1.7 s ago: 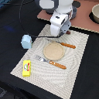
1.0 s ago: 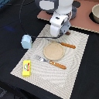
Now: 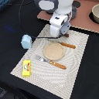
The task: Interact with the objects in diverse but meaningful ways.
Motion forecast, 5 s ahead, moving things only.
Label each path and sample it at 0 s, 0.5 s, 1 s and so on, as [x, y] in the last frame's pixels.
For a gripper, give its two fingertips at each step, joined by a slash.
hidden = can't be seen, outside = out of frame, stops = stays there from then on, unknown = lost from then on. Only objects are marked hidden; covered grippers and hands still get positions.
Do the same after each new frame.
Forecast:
brown sausage: [63, 33] [64, 29] [62, 30] [54, 41] [44, 53] [37, 65] [40, 72] [43, 73] [45, 73] [48, 71] [48, 70]
gripper: [61, 32]/[62, 31] [63, 28]/[65, 26] [60, 28]/[62, 26] [51, 38]/[53, 36] [40, 50]/[43, 48] [33, 62]/[36, 61] [37, 69]/[40, 67] [42, 70]/[44, 68] [40, 71]/[45, 67] [43, 69]/[56, 59] [40, 54]/[53, 44]

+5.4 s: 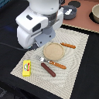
gripper: [35, 46]/[48, 37] [33, 38]/[44, 31] [32, 33]/[41, 26] [32, 32]/[37, 24] [33, 33]/[35, 23] [31, 36]/[32, 26] [29, 39]/[30, 29] [30, 41]/[31, 31] [30, 43]/[30, 33] [26, 45]/[27, 35] [25, 45]/[28, 35]

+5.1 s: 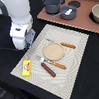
light blue milk carton: [27, 42] [29, 41] [37, 36] [49, 25] [58, 23] [60, 25] [60, 27] [58, 30] [56, 33] stops
gripper: [26, 45]/[29, 36] [26, 43]/[29, 37] [34, 37]/[37, 32] [48, 25]/[49, 20] [58, 24]/[59, 18] [61, 27]/[61, 21] [60, 28]/[60, 23] [57, 32]/[58, 26] [56, 35]/[57, 29] [57, 36]/[58, 27] [59, 28]/[59, 19]

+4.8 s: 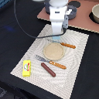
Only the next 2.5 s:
gripper: [58, 33]/[59, 24] [60, 20]/[60, 11] [59, 8]/outside [53, 10]/[60, 3] stops

